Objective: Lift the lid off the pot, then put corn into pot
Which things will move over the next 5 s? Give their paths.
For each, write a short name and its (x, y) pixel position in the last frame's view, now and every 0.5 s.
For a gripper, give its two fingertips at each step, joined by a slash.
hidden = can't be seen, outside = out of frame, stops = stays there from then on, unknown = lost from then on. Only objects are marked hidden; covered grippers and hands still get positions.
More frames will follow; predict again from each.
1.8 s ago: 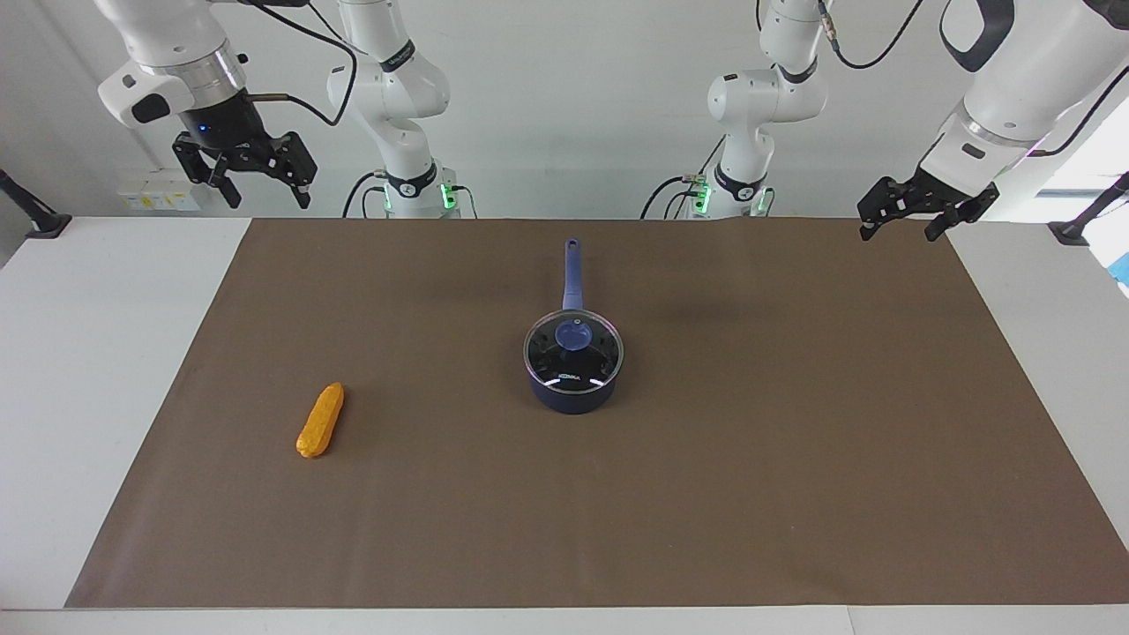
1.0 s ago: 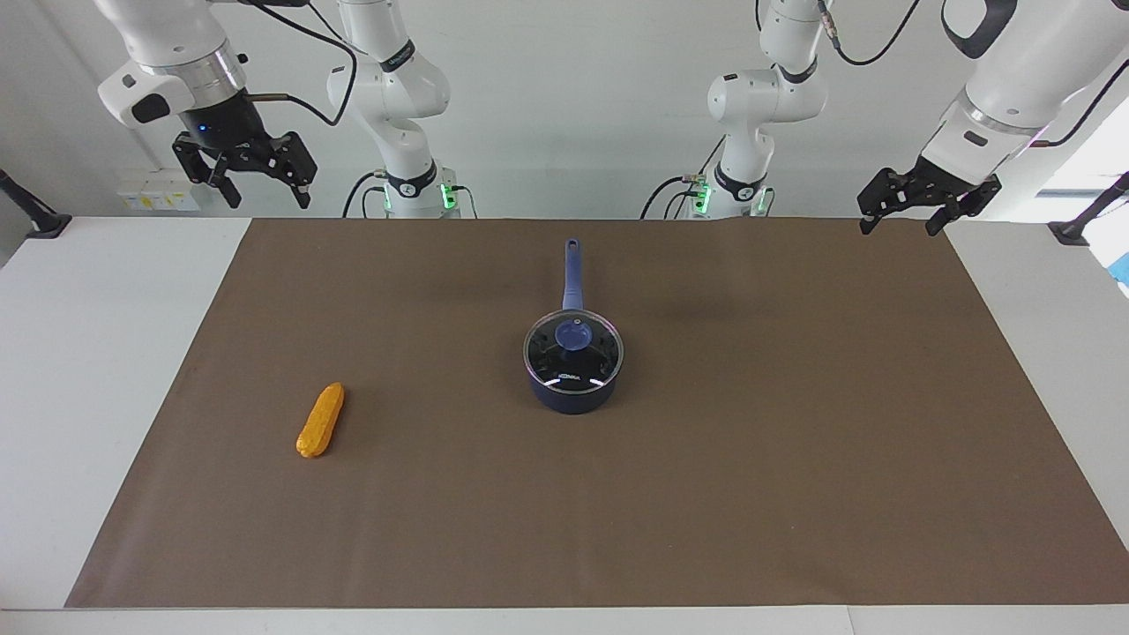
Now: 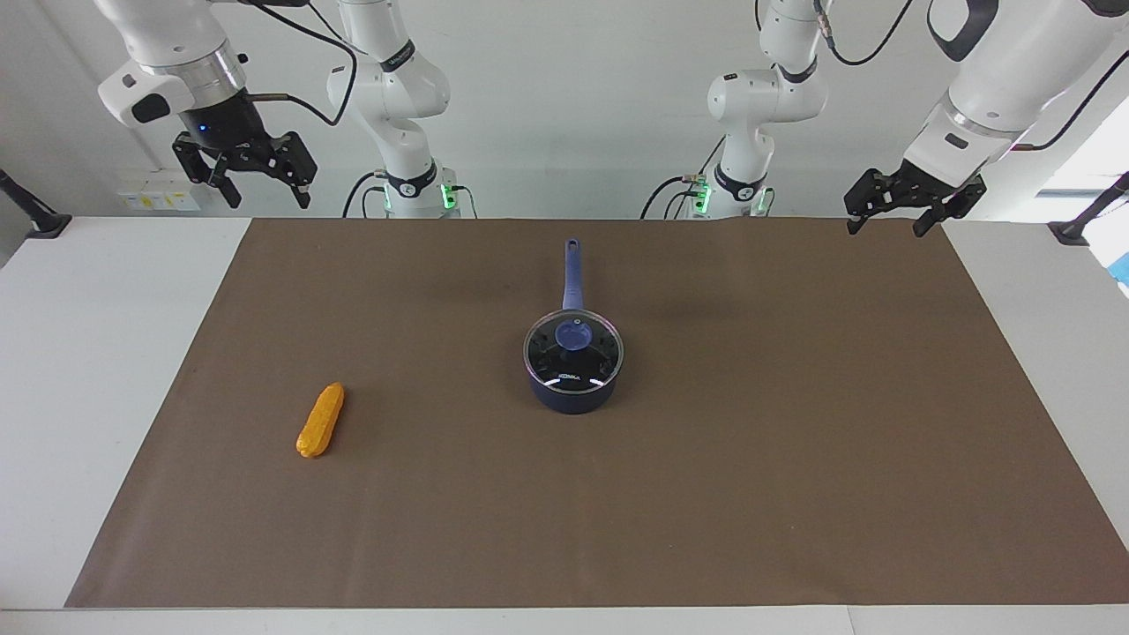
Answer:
robot's left gripper: (857, 229)/(918, 231) (804, 248)/(865, 252) (746, 265)/(805, 270) (685, 281)/(742, 284) (606, 310)/(659, 310) (565, 327)/(616, 324) (553, 340)/(604, 336) (548, 348)/(598, 342) stops
robot's right gripper: (238, 203)/(303, 204) (238, 203)/(303, 204) (238, 203)/(303, 204) (238, 200)/(303, 201) (244, 253)/(306, 254) (257, 338)/(317, 340) (263, 396)/(319, 398) (280, 434)/(331, 438) (290, 440)/(340, 444) (304, 439)/(335, 441) (301, 422)/(325, 424)

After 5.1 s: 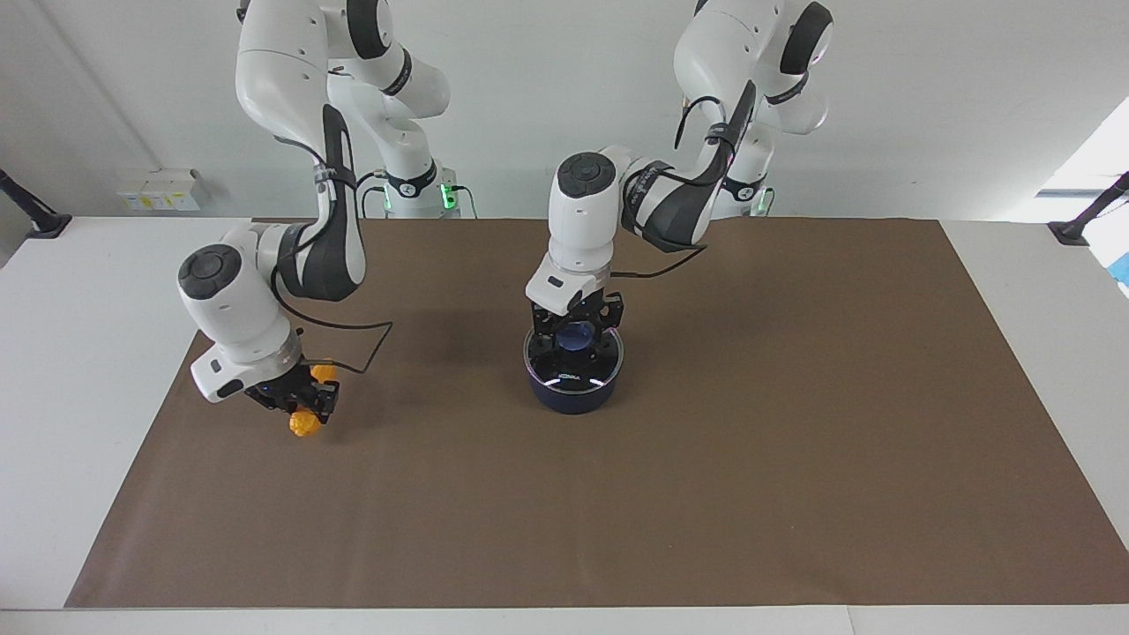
yellow corn cob: (312, 400) (295, 340) (296, 339) (298, 326) (363, 319) (463, 320) (545, 333) (576, 346) (574, 351) stops
glass lid with blue knob: (573, 349) (571, 349) (570, 348) (589, 345) (658, 358) (753, 370) (836, 367) (867, 353) (862, 343) (856, 338) (850, 344)
robot's left gripper: (554, 345)/(596, 341) (554, 344)/(589, 340) (553, 343)/(589, 339) (566, 334)/(603, 330) (640, 346)/(679, 341) (747, 366)/(786, 363) (827, 360)/(867, 360) (862, 344)/(900, 346) (862, 328)/(897, 330) (850, 331)/(882, 331) (844, 334)/(883, 335)
robot's right gripper: (299, 417)/(323, 419) (282, 362)/(308, 363) (283, 360)/(308, 360) (283, 349)/(310, 349) (343, 342)/(370, 341) (469, 337)/(495, 337) (535, 353)/(559, 354) (563, 364)/(586, 364) (560, 369)/(582, 369) (561, 374)/(583, 374) (561, 378)/(583, 376)

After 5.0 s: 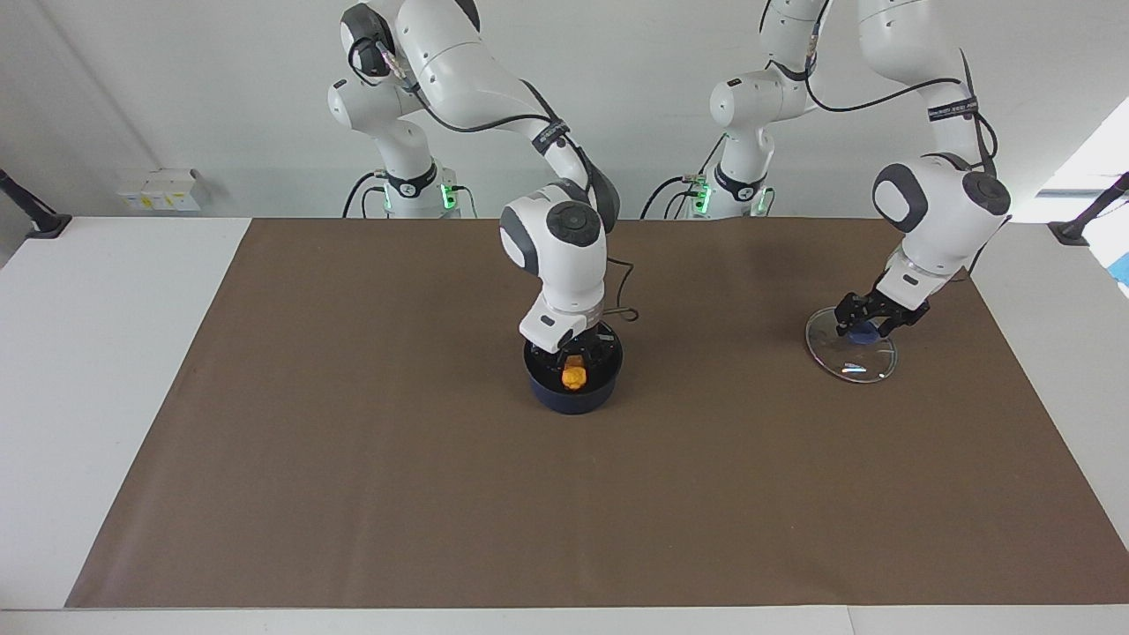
robot's left gripper: (845, 334)/(883, 335) (859, 326)/(906, 329) (853, 317)/(906, 321) (787, 313)/(842, 317) (810, 282)/(869, 285) (829, 265)/(887, 267) (832, 255)/(891, 260) (843, 241)/(905, 246) (845, 236)/(907, 242) (843, 233)/(905, 238) (843, 220)/(905, 225)
robot's right gripper: (561, 378)/(583, 376) (561, 383)/(582, 381) (549, 375)/(598, 371) (497, 333)/(553, 335) (427, 282)/(487, 286) (350, 239)/(412, 241) (308, 235)/(367, 237) (264, 241)/(325, 243) (245, 201)/(311, 201) (240, 187)/(306, 187) (239, 189)/(306, 191)

